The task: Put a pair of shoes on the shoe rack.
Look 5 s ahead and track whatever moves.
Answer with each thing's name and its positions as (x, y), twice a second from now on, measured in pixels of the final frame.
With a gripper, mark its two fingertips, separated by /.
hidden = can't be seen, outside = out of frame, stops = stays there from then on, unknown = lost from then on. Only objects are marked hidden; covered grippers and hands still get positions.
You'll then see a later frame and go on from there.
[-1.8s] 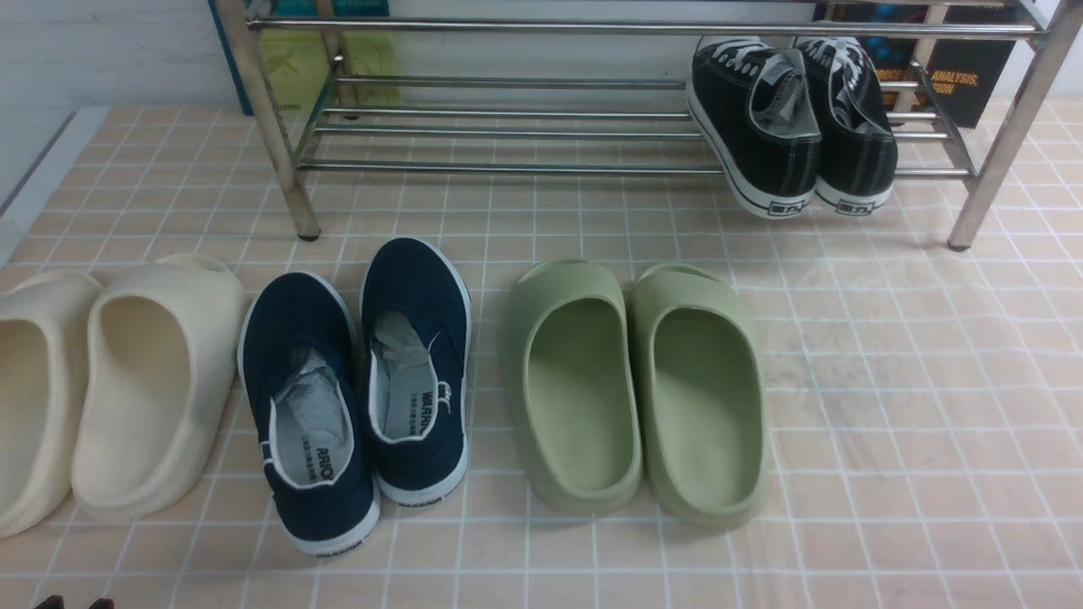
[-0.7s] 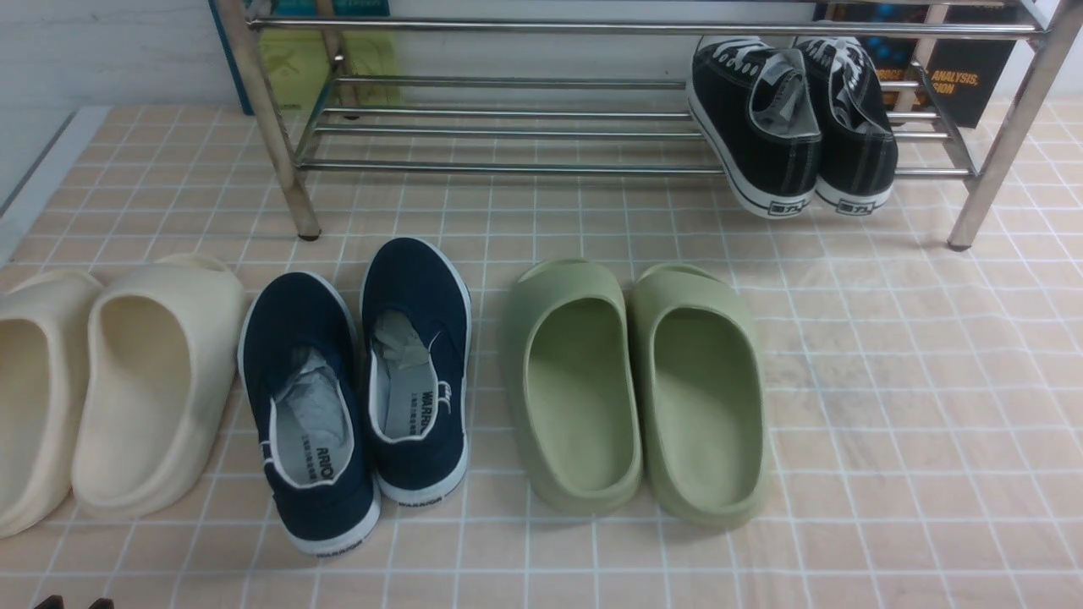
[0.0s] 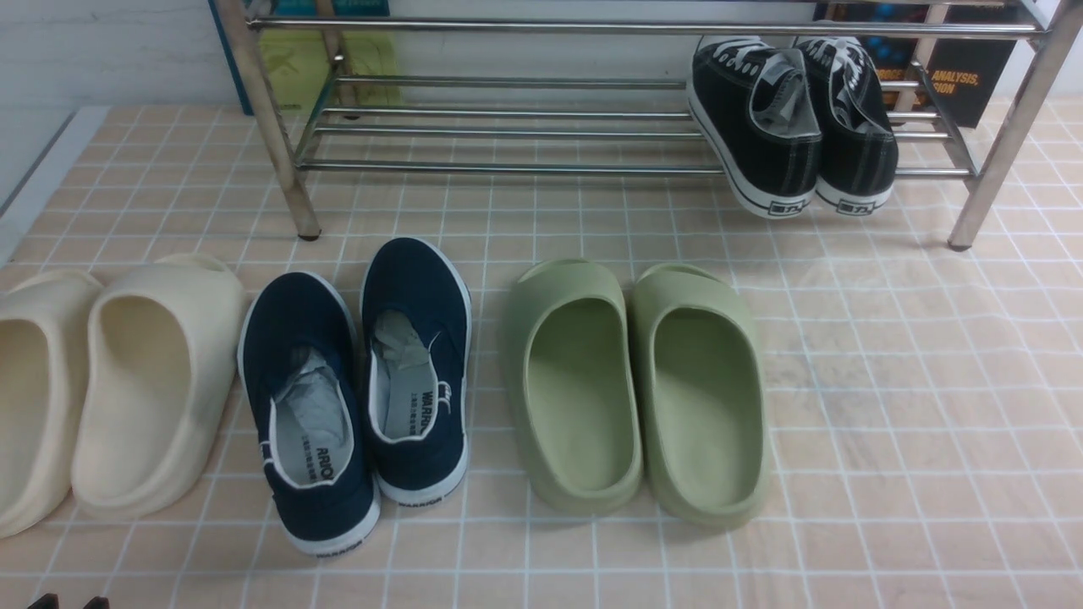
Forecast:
navy canvas shoe: (308, 411) (308, 411) (308, 411) (308, 411) (308, 411) (308, 411) (308, 411) (313, 389) (341, 279) (382, 166) (400, 129)
robot's left gripper: (65, 585)/(112, 590) (49, 548)/(98, 553) (27, 515)/(79, 520) outside outside (309, 419)/(311, 419) (283, 375)/(302, 374) (289, 419)/(339, 411) (276, 263)/(284, 263) (393, 116)/(399, 117) (404, 86)/(409, 86)

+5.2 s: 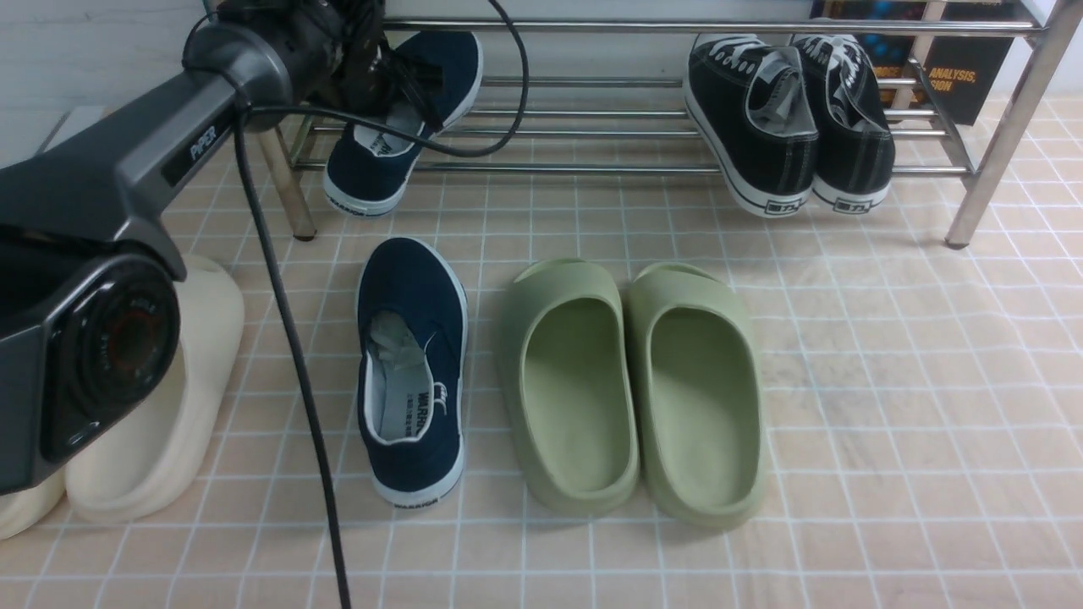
navy canvas shoe: (415, 370) (415, 370) (415, 370) (415, 370) (415, 370) (415, 370) (415, 370) (413, 379) (449, 310) (508, 180) (503, 157)
robot's left gripper: (407, 81)/(418, 81) (341, 55)/(393, 60) (396, 194)/(397, 194) (407, 153)/(407, 153) (375, 130)/(376, 130) (248, 21)/(252, 21) (356, 331)/(393, 322) (407, 389)/(438, 385) (414, 321)/(417, 322) (492, 152)/(495, 152) (502, 123)/(512, 123)

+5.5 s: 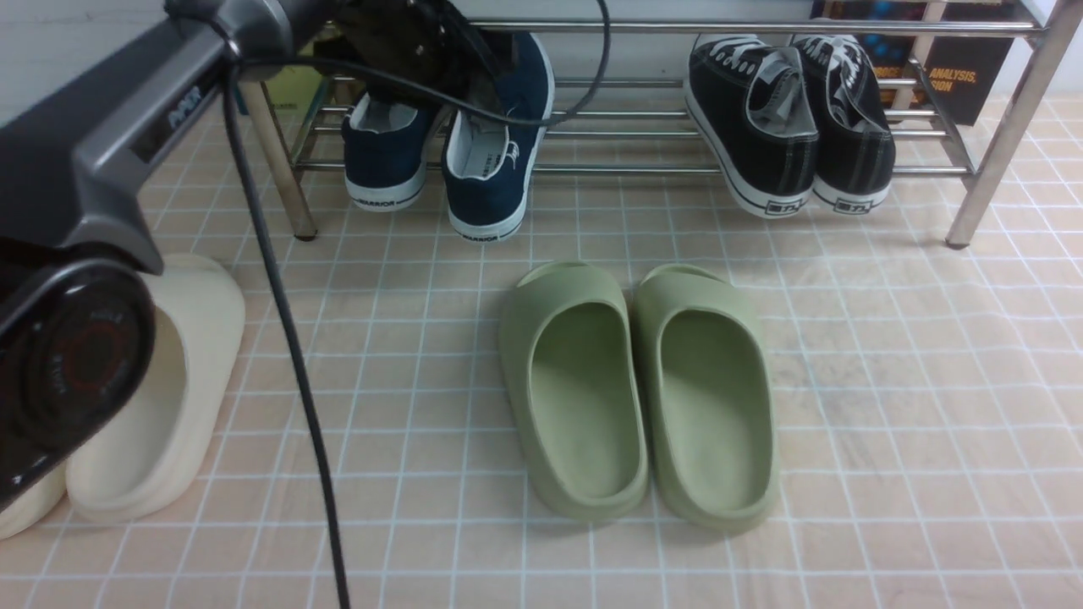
robot's left gripper: (468, 76)/(503, 75) (518, 233)/(525, 234) (551, 164)/(557, 166) (525, 158)/(532, 160) (520, 185)/(527, 187) (555, 139)/(563, 141) (419, 156)/(428, 158) (426, 169)/(434, 171) (493, 152)/(501, 153) (488, 102)/(499, 103) (214, 63)/(233, 67)

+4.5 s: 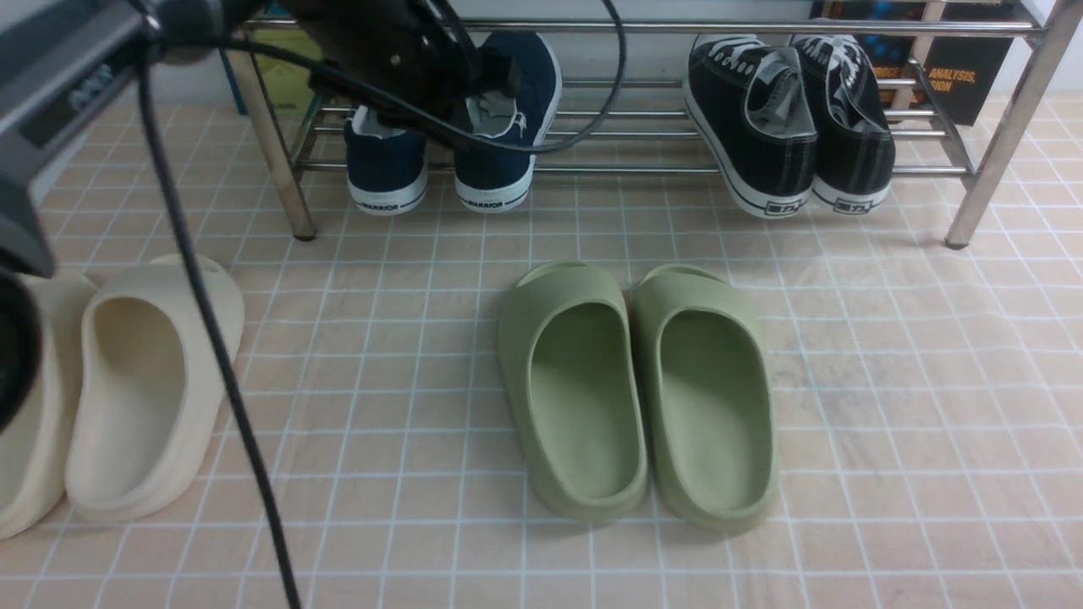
robot's left gripper: (497, 114)/(508, 114) (240, 42)/(258, 47) (145, 353)/(151, 353) (169, 570)/(169, 570) outside (29, 515)/(30, 515) (114, 559)/(116, 559) (105, 588)/(109, 589) (128, 592)/(132, 592) stops

